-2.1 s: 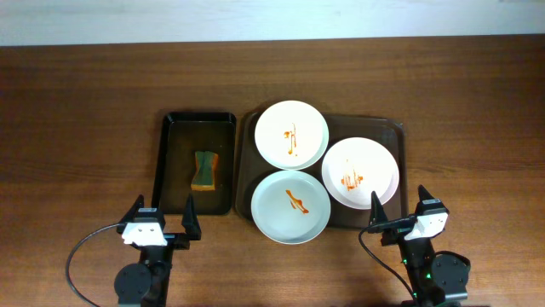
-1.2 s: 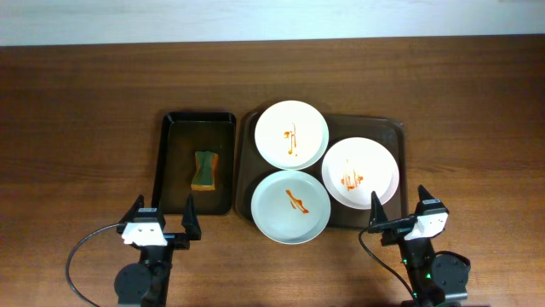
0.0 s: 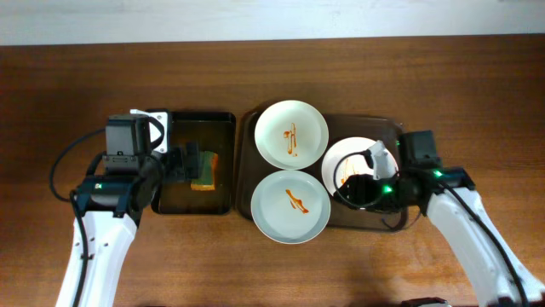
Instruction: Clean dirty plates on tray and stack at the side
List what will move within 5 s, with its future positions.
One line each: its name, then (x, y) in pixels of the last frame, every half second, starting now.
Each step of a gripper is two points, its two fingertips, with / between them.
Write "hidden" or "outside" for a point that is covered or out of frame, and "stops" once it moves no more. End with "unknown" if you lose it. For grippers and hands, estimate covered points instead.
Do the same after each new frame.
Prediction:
green and orange sponge: (204, 171) (204, 171) (204, 171) (205, 172) (205, 173) (205, 165) (205, 129) (199, 98) (200, 117) (202, 165) (242, 180)
robot's left gripper: (150, 150)/(195, 147) (176, 155)/(209, 152) (192, 162)/(208, 161) (198, 167)/(211, 166) (204, 169)/(204, 169) (205, 171)/(205, 171) (196, 119)/(196, 119) (194, 93)/(194, 93) (194, 101)/(194, 101) (199, 158)/(199, 158) (273, 174)/(273, 174)
robot's right gripper: (334, 198)/(353, 201) (326, 210)/(336, 213) stops

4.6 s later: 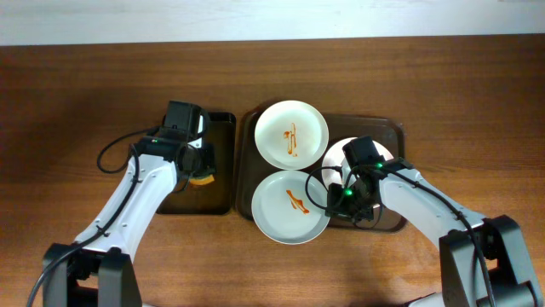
green and orange sponge: (203, 167) (248, 182) (294, 198) (306, 201) (297, 196) (272, 183) (264, 180) (268, 184) (239, 177) (204, 173) (203, 182)
pale blue plate: (290, 206) (291, 207) (291, 207) (291, 206) (291, 205) (292, 206) (293, 207) (293, 207) (293, 208) (304, 198) (326, 172)
robot's left gripper: (200, 159)/(200, 159) (289, 178)/(289, 178) (313, 196)/(313, 196) (314, 203)/(314, 203) (308, 211)/(308, 211) (268, 186)/(268, 186) (232, 164)/(232, 164) (279, 194)/(279, 194) (254, 164)/(254, 164) (200, 169)/(200, 169) (200, 174)/(200, 174)
robot's right gripper: (327, 214)/(333, 216) (327, 214)/(332, 215) (327, 214)/(332, 215) (327, 214)/(332, 215) (327, 214)/(332, 215) (328, 215)/(333, 216) (325, 212)/(333, 214) (329, 213)/(329, 213) (327, 213)/(332, 214) (326, 213)/(326, 213) (364, 163)/(364, 163)

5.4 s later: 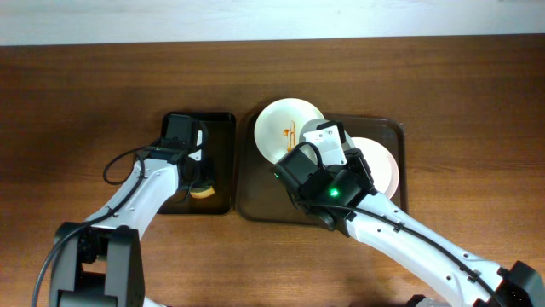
green and orange sponge: (203, 182) (203, 182) (203, 183) (203, 183) (211, 182) (255, 177) (301, 184) (339, 206) (316, 199) (312, 191) (309, 184)
pale blue plate: (324, 152) (393, 151) (449, 153) (453, 169) stops
pale pink plate: (360, 173) (360, 173) (360, 173) (360, 173) (357, 176) (340, 190) (329, 200) stops
robot's left gripper: (200, 174)/(200, 174) (200, 174)/(200, 174) (200, 174)/(200, 174) (200, 175)/(200, 175) (200, 175)/(200, 175) (222, 162)/(222, 162) (311, 177)/(311, 177) (347, 208)/(347, 208) (311, 193)/(311, 193) (269, 167)/(269, 167) (311, 179)/(311, 179)
robot's right gripper: (357, 152)/(357, 152) (366, 150)/(366, 150) (497, 180)/(497, 180) (407, 178)/(426, 189) (384, 197)/(385, 197) (369, 210)/(369, 210) (364, 210)/(365, 210) stops

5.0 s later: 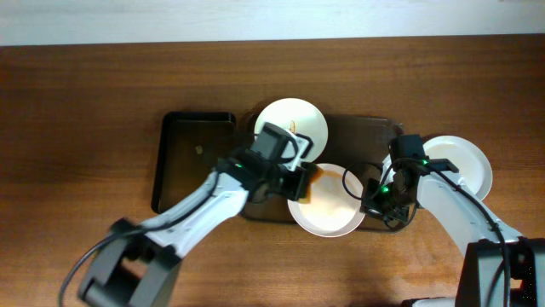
green and orange sponge: (309, 184) (300, 180) (274, 168) (202, 156) (200, 165) stops
pale pink plate: (327, 200) (326, 197) (326, 201) (331, 201) (361, 204) (376, 203) (377, 197) (380, 159) (382, 143) (408, 159) (481, 193)
robot's left gripper: (307, 177)/(307, 177) (298, 178)/(298, 178) (268, 162)/(268, 162) (194, 147)/(194, 147) (196, 155)/(196, 155) stops
robot's right gripper: (361, 211)/(365, 212) (361, 211)/(364, 212) (360, 211)/(367, 214) (361, 209)/(361, 209) (399, 204)/(399, 204) (416, 214)/(416, 214) (415, 209)/(415, 209) (419, 158)/(419, 158) (408, 145)/(408, 145) (455, 162)/(456, 162) (493, 180)/(496, 183)

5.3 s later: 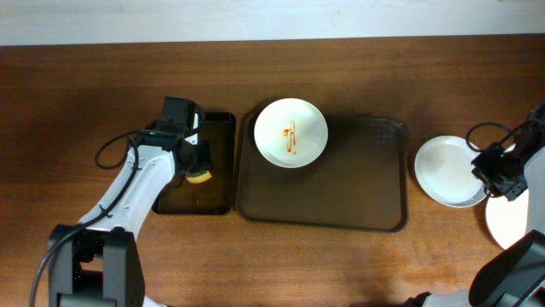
pale pink plate: (525, 214) (525, 220) (525, 228) (522, 234) (499, 199) (467, 169) (454, 175) stops
cream white plate: (291, 133) (291, 133) (291, 133) (291, 133) (291, 133) (291, 133) (291, 133) (291, 133) (291, 136) (294, 156) (301, 170)
robot's left gripper: (196, 158)/(196, 158) (196, 158)/(196, 158) (196, 158)/(196, 158) (196, 158)/(196, 158) (196, 158)/(196, 158) (196, 158)/(196, 158) (196, 160)/(196, 160) (195, 160)/(195, 160) (195, 160)/(195, 160) (196, 157)/(196, 157) (206, 162)/(206, 162)
robot's right gripper: (478, 176)/(486, 184) (478, 202)/(496, 219) (477, 217)/(498, 238) (487, 226)/(488, 226) (482, 167)/(483, 167) (439, 134)/(439, 134) (404, 141)/(423, 148) (326, 127)/(346, 126) (320, 135)/(331, 136) (329, 165)/(329, 165) (337, 176)/(337, 176)

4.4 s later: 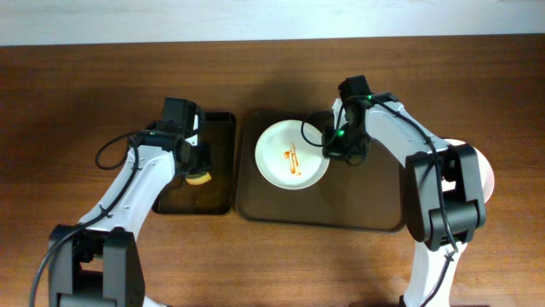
green and orange sponge: (200, 169) (203, 168) (208, 170) (208, 156) (209, 157) (224, 175) (230, 157) (271, 162) (306, 176) (308, 176) (304, 170)
cream white plate: (293, 154) (300, 168) (302, 172) stops
robot's left gripper: (196, 159)/(196, 159) (207, 162)/(207, 162) (223, 169)/(223, 169) (205, 149)/(205, 149) (208, 150)/(208, 150) (227, 166)/(227, 166) (226, 153)/(226, 153) (273, 150)/(273, 150) (314, 173)/(314, 173) (288, 165)/(288, 165) (312, 169)/(312, 169)
robot's right gripper: (326, 159)/(327, 159) (337, 176)/(337, 176) stops

